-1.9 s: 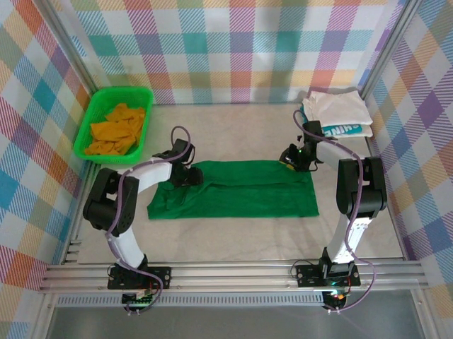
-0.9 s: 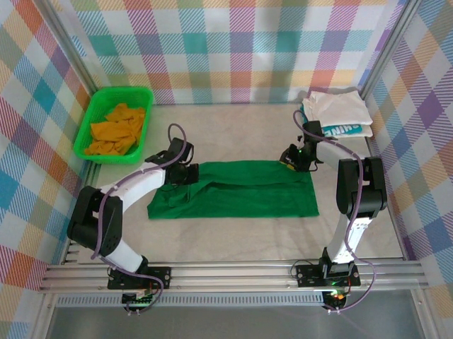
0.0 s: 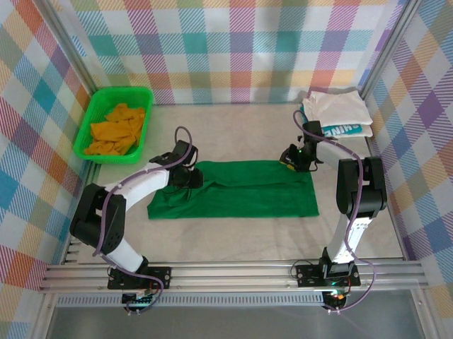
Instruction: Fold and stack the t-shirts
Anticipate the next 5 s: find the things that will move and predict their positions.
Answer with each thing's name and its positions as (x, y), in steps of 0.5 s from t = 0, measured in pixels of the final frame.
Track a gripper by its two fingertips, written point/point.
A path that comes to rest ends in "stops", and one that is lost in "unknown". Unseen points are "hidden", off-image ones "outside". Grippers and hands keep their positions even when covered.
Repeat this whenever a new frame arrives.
robot's left gripper: (193, 182)/(199, 182) (195, 183)/(195, 183) (185, 187)/(200, 190) (200, 184)/(200, 184) (198, 185)/(200, 185) (186, 179)/(200, 182) (168, 196)/(178, 192) (171, 191)/(172, 191) (167, 201)/(175, 198) (170, 199)/(170, 199) (171, 210)/(171, 210)

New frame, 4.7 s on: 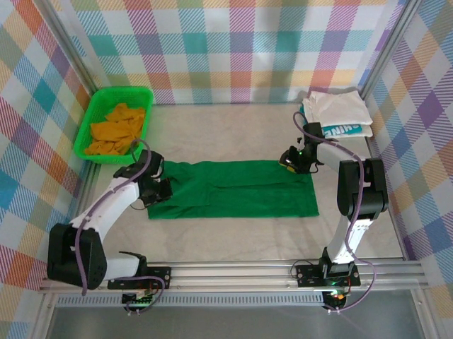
green t-shirt: (233, 189) (233, 189) (233, 189) (233, 189) (230, 191) (228, 192) (228, 191) (231, 187) (235, 183) (238, 180) (236, 179)
robot's left gripper: (166, 198)/(166, 198) (171, 213)/(174, 212) (162, 185)/(168, 183) (176, 179)/(179, 178) (195, 141)/(197, 140) (216, 126)/(223, 125) (192, 132)/(201, 128) (202, 131)/(209, 127) (216, 137)/(225, 133) (213, 125)/(220, 122) (219, 127)/(226, 123)
robot's right gripper: (282, 163)/(288, 167) (282, 163)/(288, 167) (282, 163)/(287, 166) (283, 169)/(284, 170) (281, 192)/(281, 192) (251, 215)/(252, 215) (232, 149)/(232, 149) (225, 140)/(226, 141) (253, 140)/(254, 140) stops

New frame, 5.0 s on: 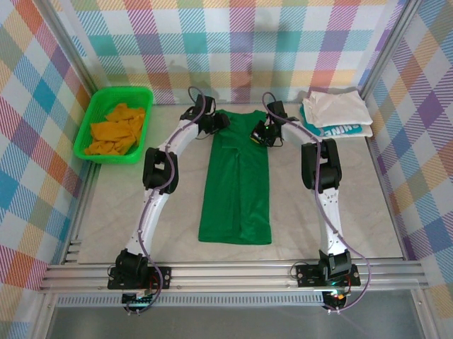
robot's left gripper: (219, 127)/(226, 123) (206, 131)/(216, 125) (192, 138)/(201, 133) (193, 211)/(203, 206) (194, 232)/(204, 228) (196, 233)/(202, 231) (198, 232)/(205, 230) (210, 225)/(215, 223) (211, 225)/(212, 225) (208, 228)/(209, 228) (205, 232)/(205, 232)
robot's right gripper: (252, 138)/(252, 139) (251, 136)/(251, 136) (257, 135)/(261, 138) (265, 216)/(272, 220) (265, 225)/(271, 229) (262, 224)/(268, 227) (257, 226)/(263, 230) (263, 225)/(269, 229) (262, 231)/(269, 235) (262, 233)/(265, 235) (262, 236)/(262, 236)

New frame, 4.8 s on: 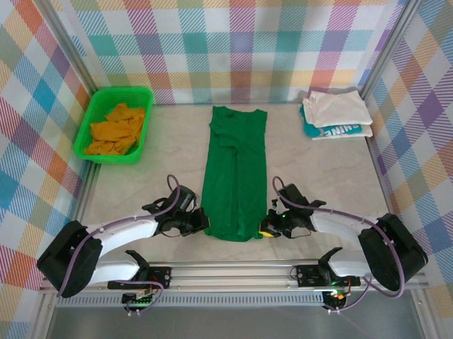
green t-shirt: (235, 174) (235, 182) (235, 169) (235, 160) (235, 154) (236, 152) (236, 151) (236, 153) (235, 162) stops
robot's left gripper: (208, 226)/(208, 226) (208, 238)/(209, 238) (210, 207)/(210, 207) (210, 165)/(211, 164) (209, 158)/(209, 158) (208, 139)/(216, 137) (211, 161)/(218, 160) (213, 182)/(217, 181) (210, 195)/(215, 194) (194, 187)/(204, 181) (201, 201)/(211, 196)
robot's right gripper: (260, 231)/(260, 231) (264, 239)/(264, 239) (261, 206)/(261, 206) (261, 169)/(262, 169) (260, 157)/(260, 157) (258, 137)/(263, 140) (264, 157)/(264, 157) (257, 185)/(257, 185) (261, 199)/(262, 199) (263, 184)/(272, 189) (261, 189)/(270, 195)

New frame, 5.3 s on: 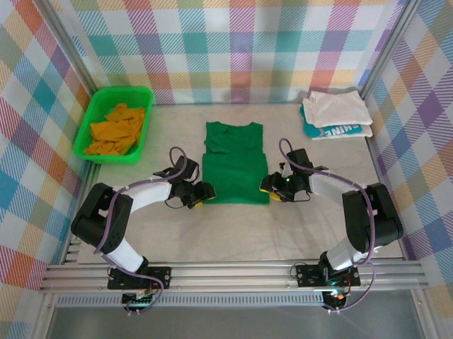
green t-shirt: (235, 164) (235, 164) (235, 164) (235, 164) (235, 164) (234, 168) (234, 179) (235, 169) (236, 159) stops
robot's left gripper: (203, 202)/(213, 197) (208, 197)/(209, 197) (208, 197)/(208, 197) (208, 197)/(208, 197) (208, 198)/(208, 198) (203, 206)/(203, 206) (203, 202)/(203, 202) (204, 158)/(204, 158) (203, 145)/(204, 145) (195, 135)/(204, 132) (220, 153)/(223, 153)
robot's right gripper: (261, 189)/(270, 195) (262, 190)/(270, 196) (261, 195)/(268, 201) (263, 196)/(269, 201) (262, 201)/(262, 201) (265, 205)/(265, 206) (267, 204)/(267, 204) (267, 154)/(267, 154) (263, 138)/(263, 138) (253, 117)/(257, 120) (256, 146)/(256, 147)

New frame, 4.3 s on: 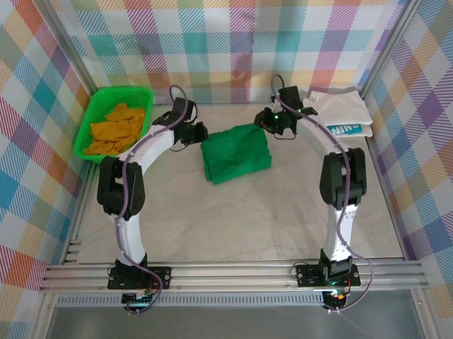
green t-shirt: (236, 153) (237, 156) (238, 159) (238, 169) (238, 176) (238, 176) (237, 175) (239, 172) (247, 165) (263, 146) (286, 110)
robot's left gripper: (201, 137)/(204, 136) (202, 144)/(210, 142) (222, 169)/(224, 168) (212, 184)/(214, 183) (215, 160)/(218, 159) (210, 176)/(212, 176) (213, 175)/(213, 175) (208, 173)/(216, 172) (195, 152)/(211, 149) (192, 163)/(208, 162) (194, 166)/(210, 165)
robot's right gripper: (256, 123)/(260, 125) (257, 134)/(258, 134) (255, 158)/(256, 158) (257, 184)/(258, 184) (263, 163)/(273, 169) (262, 170)/(272, 177) (249, 169)/(257, 175) (251, 172)/(252, 173) (263, 158)/(265, 158) (275, 136)/(276, 136) (288, 99)/(289, 99)

